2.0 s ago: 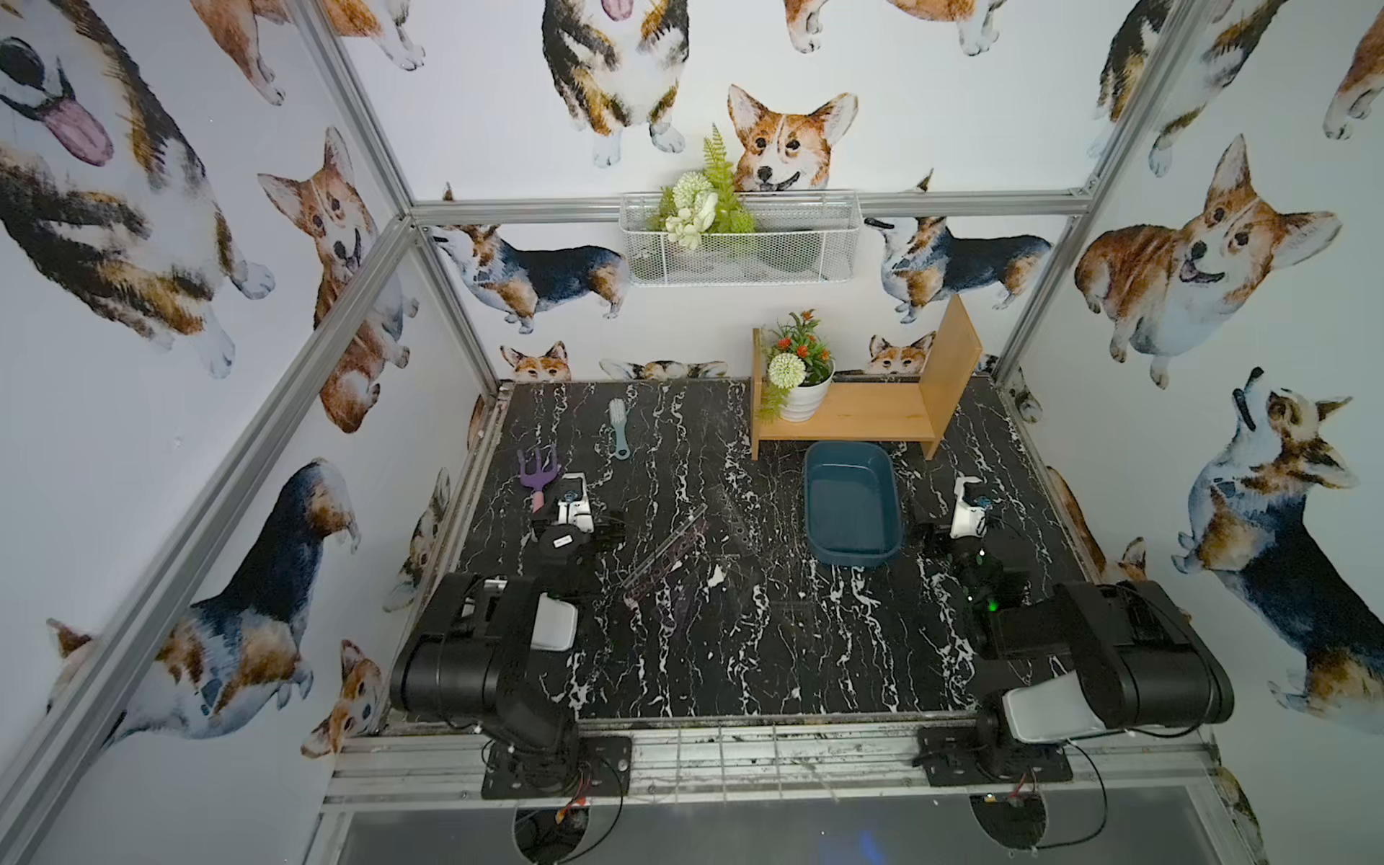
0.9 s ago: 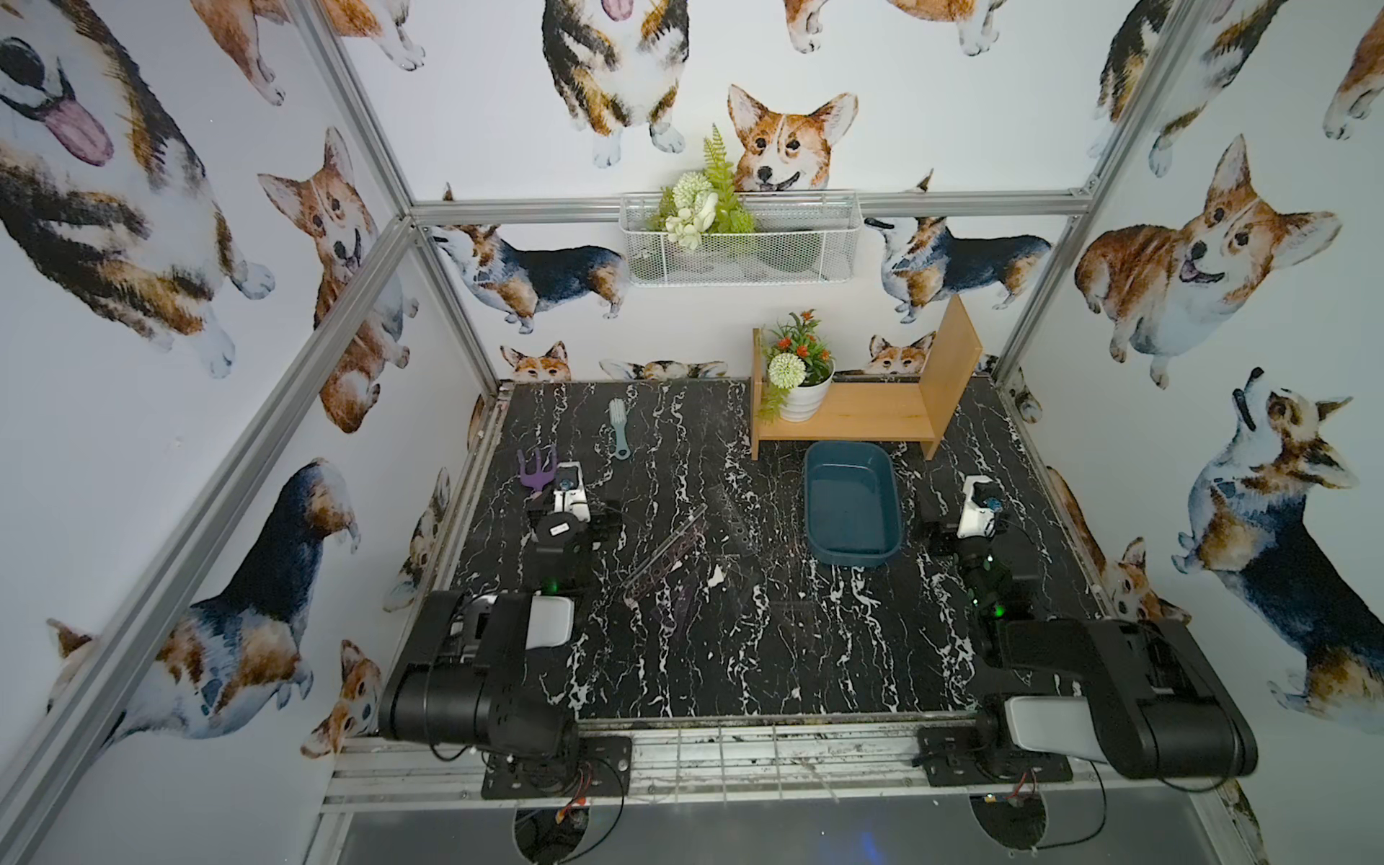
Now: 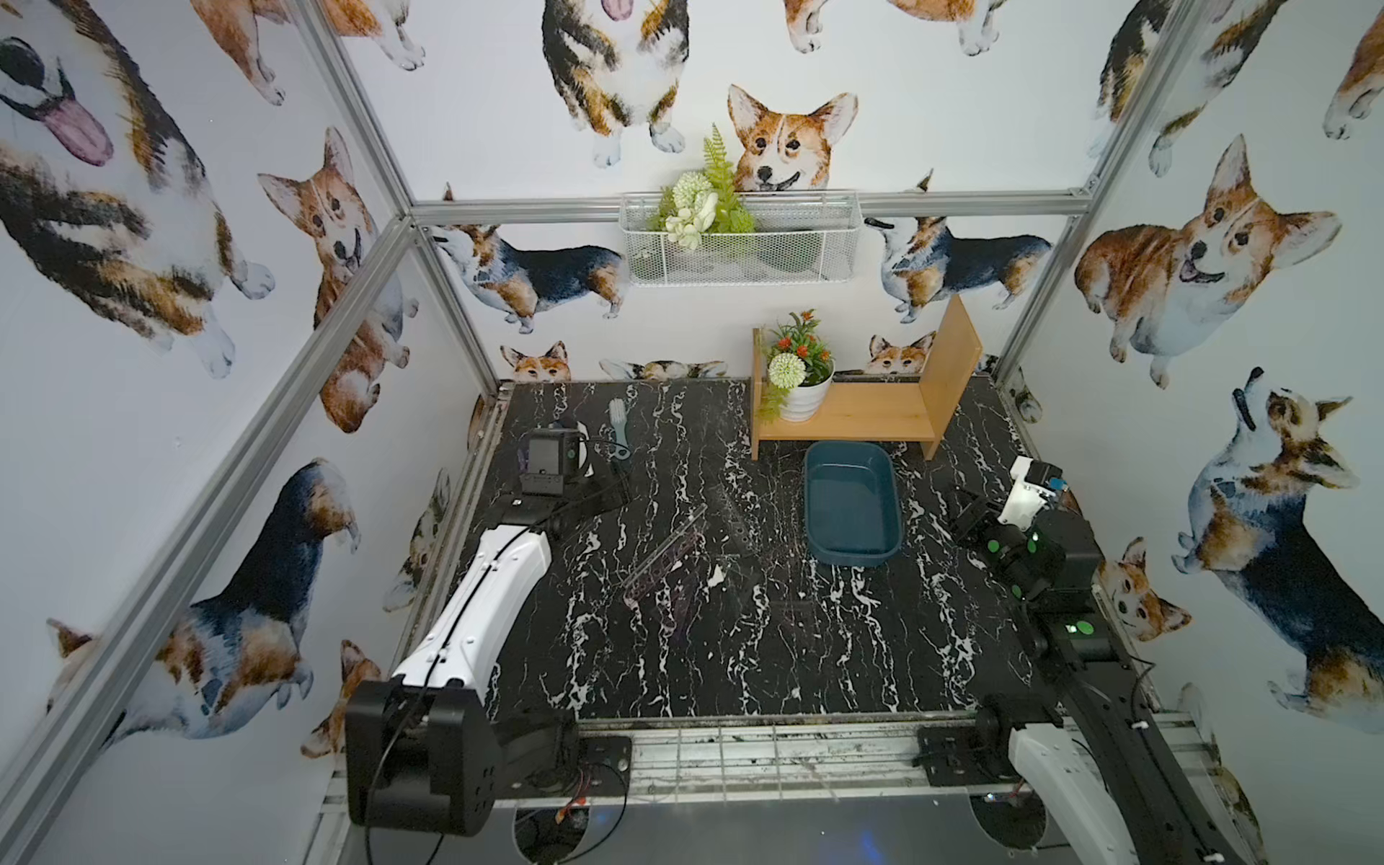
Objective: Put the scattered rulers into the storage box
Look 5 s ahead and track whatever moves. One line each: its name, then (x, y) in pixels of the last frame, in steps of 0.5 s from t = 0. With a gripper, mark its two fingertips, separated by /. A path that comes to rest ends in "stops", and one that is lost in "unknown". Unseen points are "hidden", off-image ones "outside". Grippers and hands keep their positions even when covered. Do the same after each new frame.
clear straight ruler: (664, 556) (664, 556) (664, 556) (664, 556) (664, 556) (664, 556) (661, 550) (664, 534) (682, 523) (709, 521) (719, 509)
left gripper: (627, 502)/(623, 478) (681, 523)/(675, 506) (700, 518)/(687, 505) (712, 517)/(694, 506) (709, 521)/(694, 510) (703, 519)/(699, 515) (695, 510)/(691, 505) (688, 489)/(684, 485) (692, 470)/(689, 465) (701, 461)/(699, 454) (710, 448)/(708, 442)
right gripper: (954, 534)/(958, 515) (850, 515)/(845, 493) (835, 532)/(831, 511) (822, 543)/(817, 521) (820, 543)/(815, 521) (820, 543)/(815, 521) (820, 543)/(815, 521) (814, 543)/(810, 521) (792, 547)/(788, 524) (761, 554)/(757, 530) (748, 552)/(742, 530)

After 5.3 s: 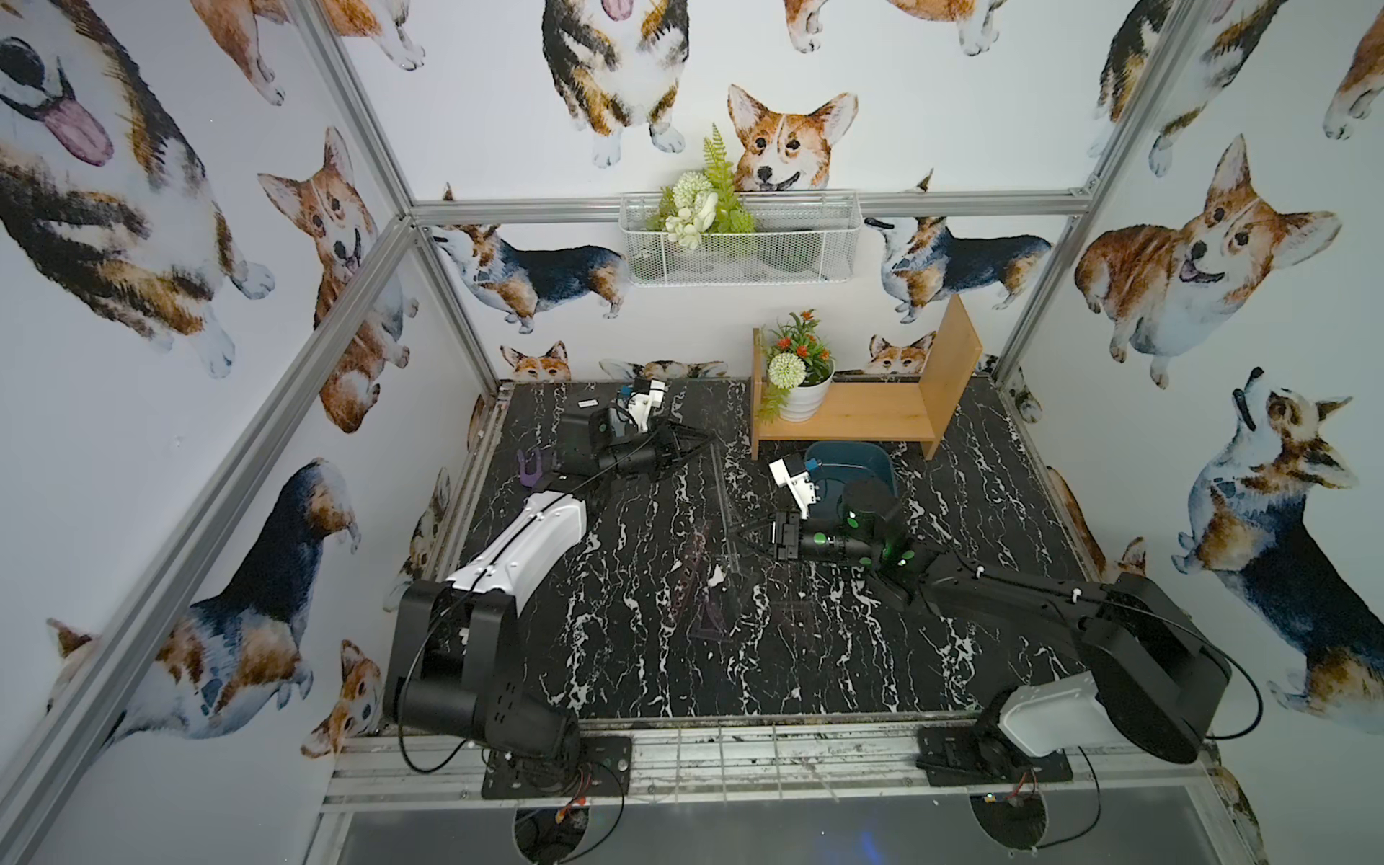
clear straight ruler: (724, 502) (727, 500) (731, 491) (816, 475) (845, 469) (844, 479) (844, 489) (845, 500) stops
left gripper: (716, 441)/(714, 435) (716, 439)/(714, 432) (708, 437)/(714, 418) (689, 457)/(689, 438) (712, 497)/(714, 476) (727, 518)/(729, 496) (734, 532)/(737, 510) (732, 535)/(734, 513) (727, 540)/(728, 520) (716, 553)/(713, 534) (710, 563)/(696, 550)
right gripper: (740, 551)/(733, 530) (733, 543)/(731, 535) (737, 539)/(735, 532) (816, 512)/(814, 506) (848, 509)/(845, 503) (851, 515)/(845, 510) (854, 523)/(847, 519) (859, 531)/(847, 525) (856, 531)/(838, 521) (836, 528)/(824, 513) (808, 546)/(798, 531)

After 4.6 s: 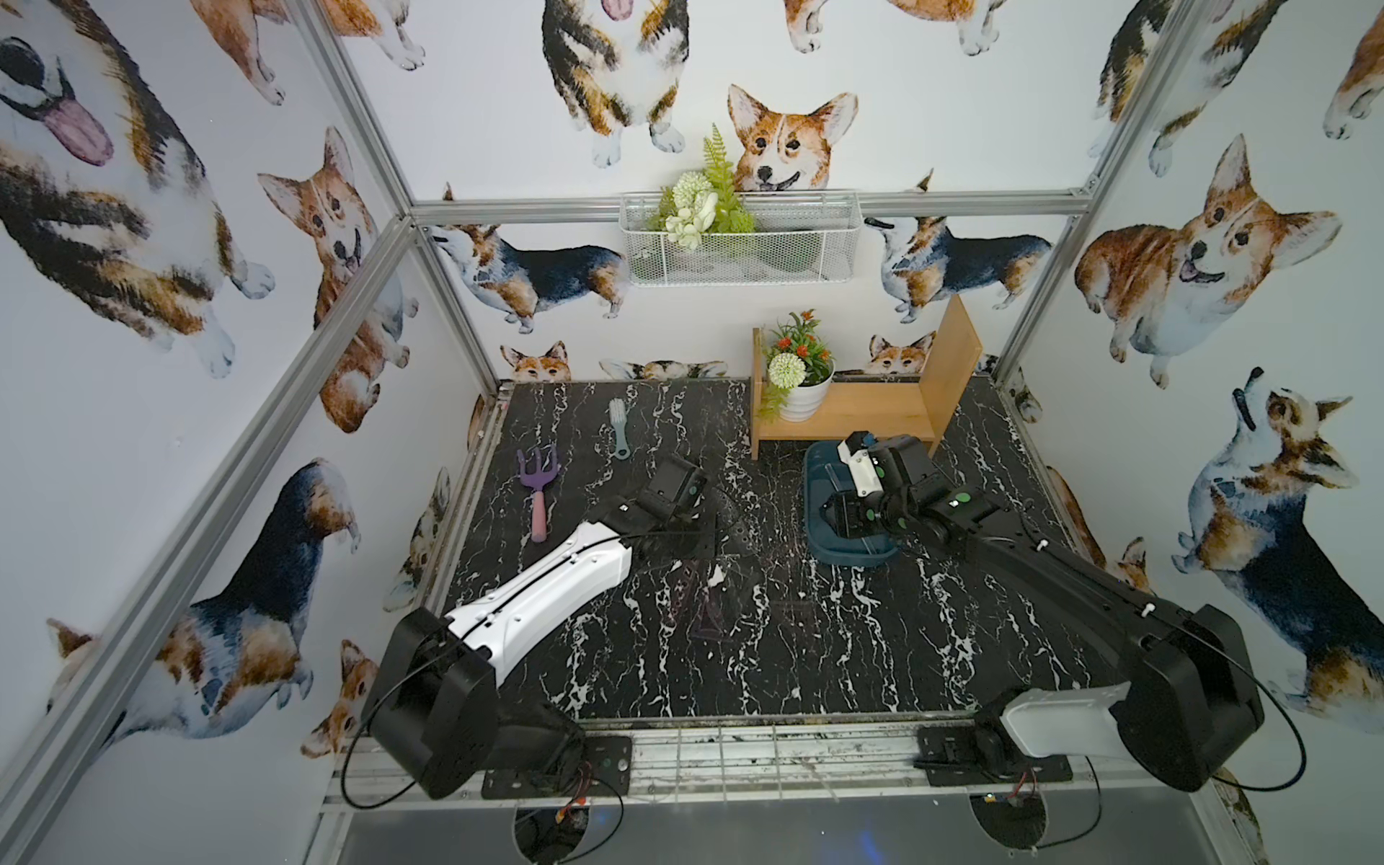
pink straight ruler: (690, 582) (690, 582) (690, 582) (690, 582) (690, 582) (690, 582) (687, 581) (684, 580) (686, 567) (688, 553) (694, 533)
left gripper: (714, 556)/(709, 538) (709, 565)/(692, 555) (709, 578)/(685, 569) (705, 584)/(681, 578) (703, 588)/(680, 582) (701, 592)/(677, 586) (695, 592)/(677, 586) (689, 591)/(677, 586) (690, 580)/(680, 575) (692, 567)/(683, 561) (698, 551)/(690, 543)
right gripper: (830, 528)/(820, 510) (801, 553)/(790, 537) (786, 569)/(776, 554) (776, 580)/(765, 565) (773, 583)/(763, 568) (772, 586)/(761, 571) (773, 586)/(762, 571) (774, 586)/(763, 571) (775, 578)/(765, 562) (776, 569)/(766, 552) (775, 555)/(768, 536)

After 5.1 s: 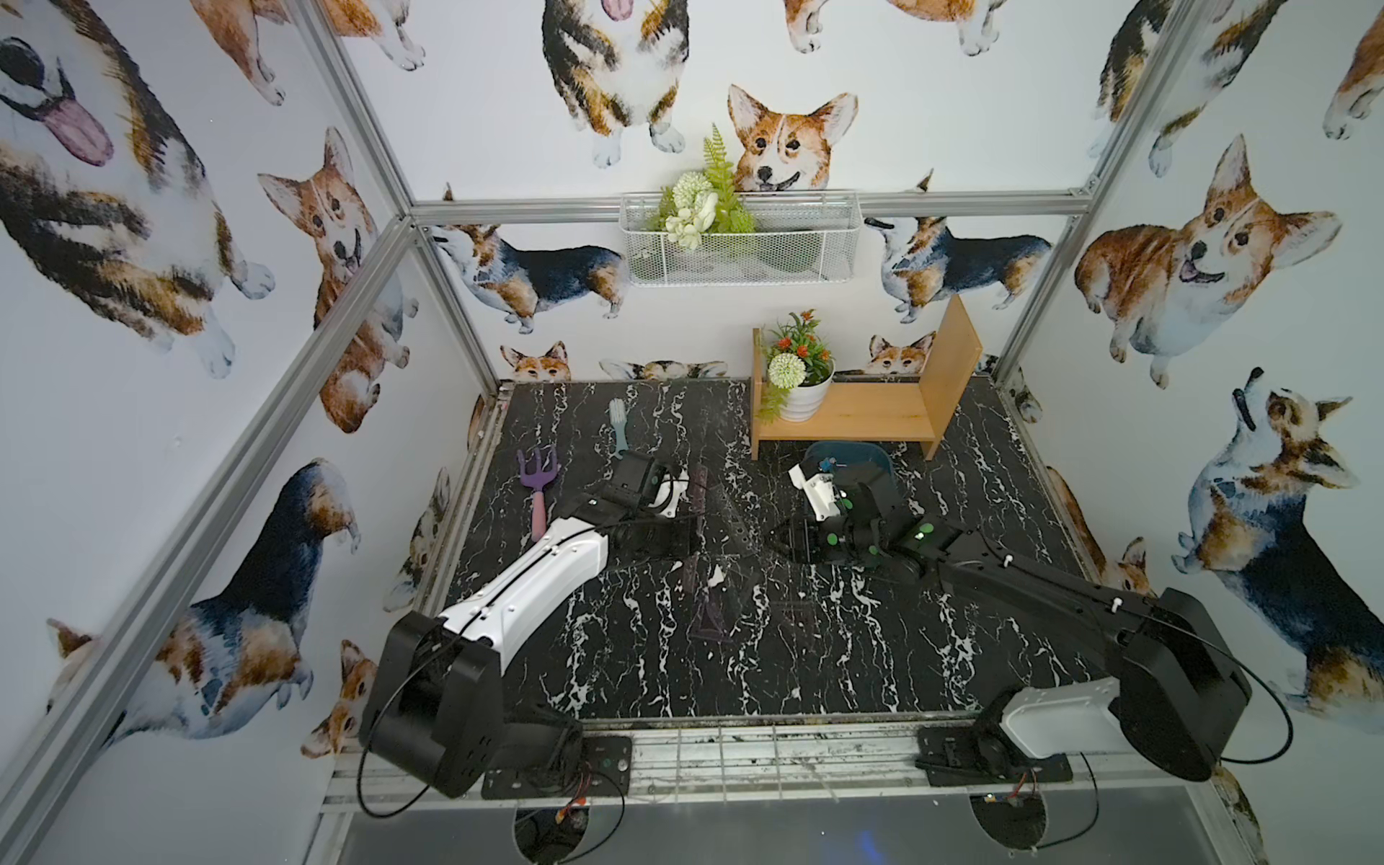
pink straight ruler: (696, 528) (718, 513) (735, 504) (739, 502) (741, 502) (743, 502) (753, 500) (797, 489) (835, 480) (854, 480) (856, 482)
left gripper: (701, 547)/(692, 538) (729, 536)/(727, 528) (746, 521)/(744, 515) (751, 519)/(749, 513) (754, 519)/(752, 513) (756, 519)/(751, 508) (752, 518)/(744, 499) (739, 516)/(734, 497) (733, 523)/(729, 504) (727, 534)/(722, 515) (729, 536)/(724, 517)
right gripper: (774, 551)/(768, 532) (768, 530)/(763, 510) (759, 521)/(757, 500) (754, 510)/(753, 489) (747, 496)/(747, 485) (746, 492)/(746, 484) (758, 489)/(758, 482) (804, 479)/(804, 472) (837, 471)/(837, 465) (856, 474)/(856, 467) (856, 476)/(856, 469)

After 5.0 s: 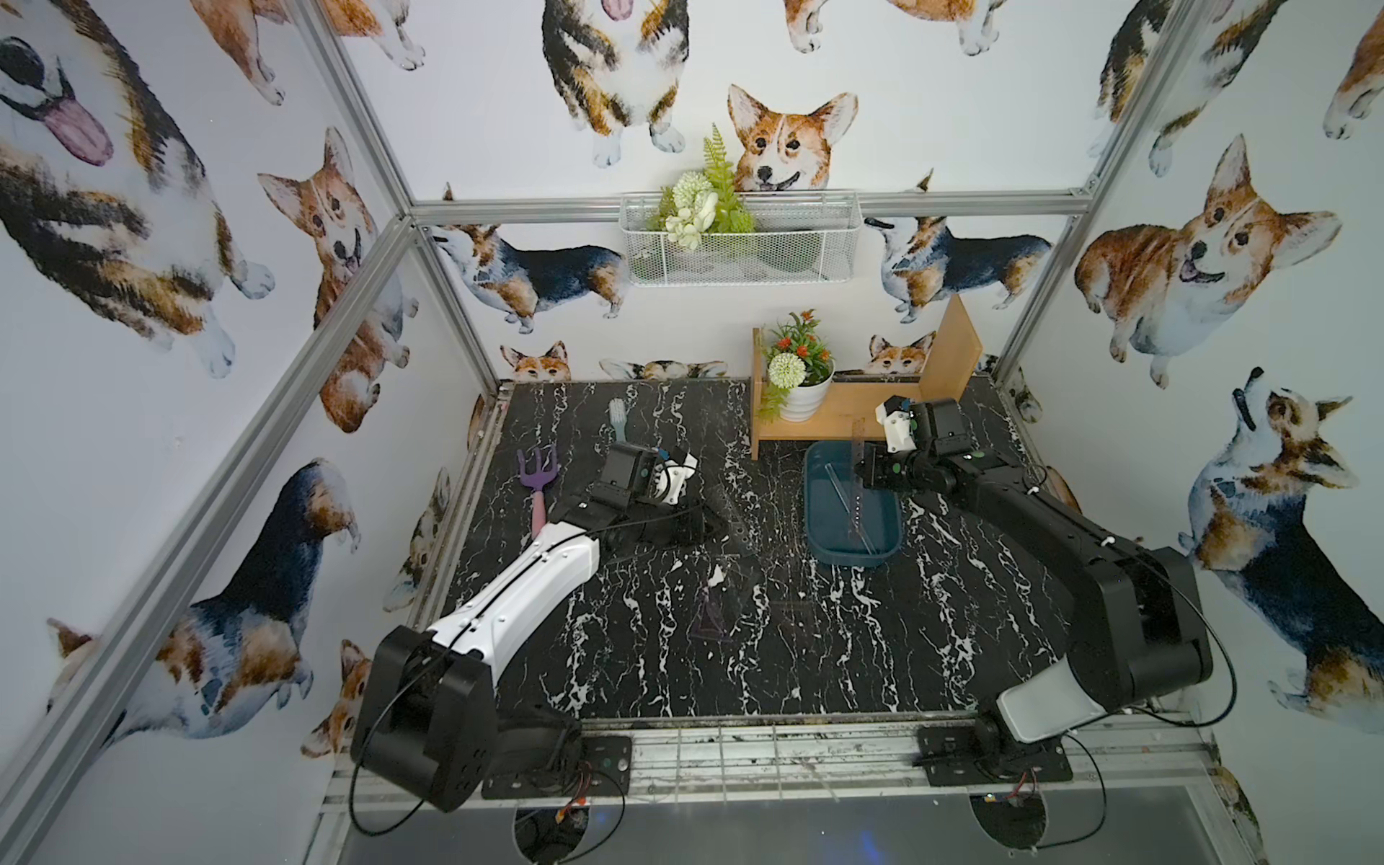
pink straight ruler: (856, 482) (838, 491) (831, 503) stops
left gripper: (729, 536)/(724, 517) (731, 538)/(726, 519) (731, 538)/(727, 519) (727, 540)/(723, 521) (715, 549)/(710, 530) (705, 581)/(700, 562) (696, 618)/(692, 599) (698, 625)/(693, 606) (684, 637)/(679, 617) (677, 642)/(670, 623) (675, 645)/(669, 626)
right gripper: (856, 476)/(856, 469) (840, 483)/(840, 476) (840, 493)/(832, 480) (852, 478)/(846, 459) (840, 489)/(836, 470) (814, 531)/(807, 512) (785, 577)/(774, 560) (755, 599)/(742, 583) (728, 616)/(713, 601) (716, 625)/(699, 612) (716, 631)/(699, 620)

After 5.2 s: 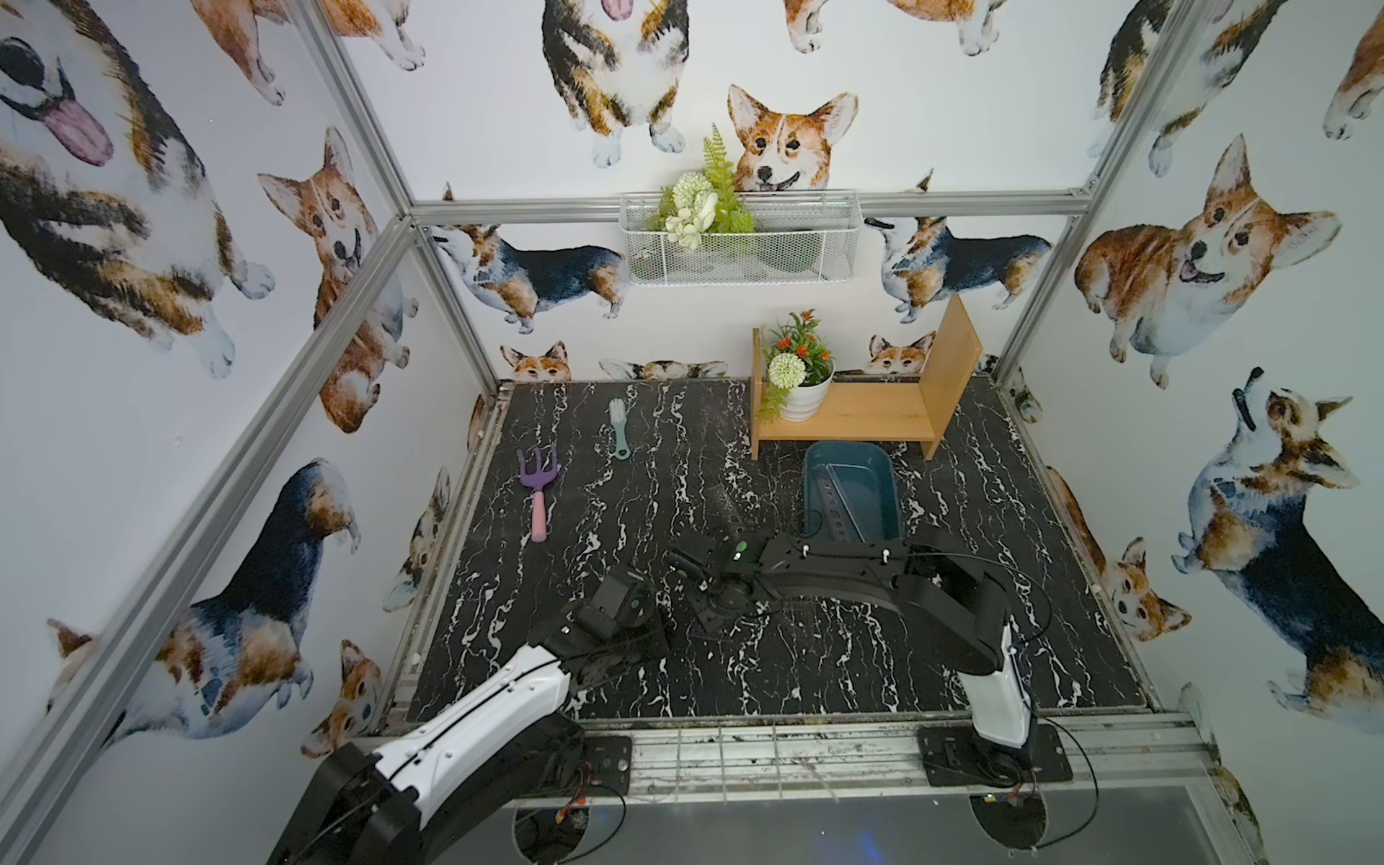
pink triangle ruler: (707, 618) (707, 618) (707, 618) (707, 617) (709, 616) (711, 616) (715, 613) (720, 605) (731, 579) (756, 545) (785, 517)
left gripper: (675, 647)/(668, 627) (675, 648)/(668, 628) (675, 649)/(668, 629) (684, 639)/(678, 620) (697, 631)/(691, 611) (706, 626)/(702, 614) (709, 622)/(706, 613) (714, 613)/(711, 607) (726, 586)/(724, 580) (748, 554)/(746, 548) (774, 523)/(772, 517)
right gripper: (716, 634)/(699, 623) (715, 635)/(699, 625) (714, 636)/(699, 627) (716, 632)/(701, 622) (719, 628)/(704, 617) (724, 625)/(709, 614) (740, 609)/(724, 598) (762, 591)/(745, 579) (794, 570)/(780, 554) (819, 544)/(809, 526) (841, 532)/(835, 510)

